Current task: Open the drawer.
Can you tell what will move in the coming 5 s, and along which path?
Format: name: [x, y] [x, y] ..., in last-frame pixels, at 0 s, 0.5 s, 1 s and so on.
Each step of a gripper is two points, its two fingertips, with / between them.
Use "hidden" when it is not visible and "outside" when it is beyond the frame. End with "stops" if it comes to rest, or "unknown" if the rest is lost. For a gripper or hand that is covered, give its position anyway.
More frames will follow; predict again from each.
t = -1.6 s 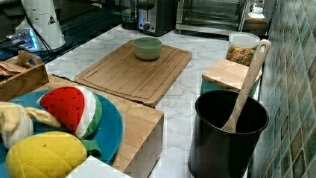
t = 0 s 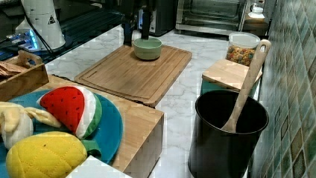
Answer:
wooden drawer with black handle: [72, 129] [72, 129] [72, 129] [72, 129] [72, 129] [72, 129] [72, 129] [73, 128] [80, 120] [99, 101] [121, 80]
black robot gripper: [127, 46]/[145, 39] [97, 69]/[122, 61] [100, 79]/[125, 71] [103, 89]/[128, 80] [99, 98]/[124, 89] [96, 105]/[121, 96] [94, 112]/[120, 102] [95, 110]/[121, 101] [103, 102]/[128, 93] [122, 84]/[143, 77] [140, 67]/[157, 60]

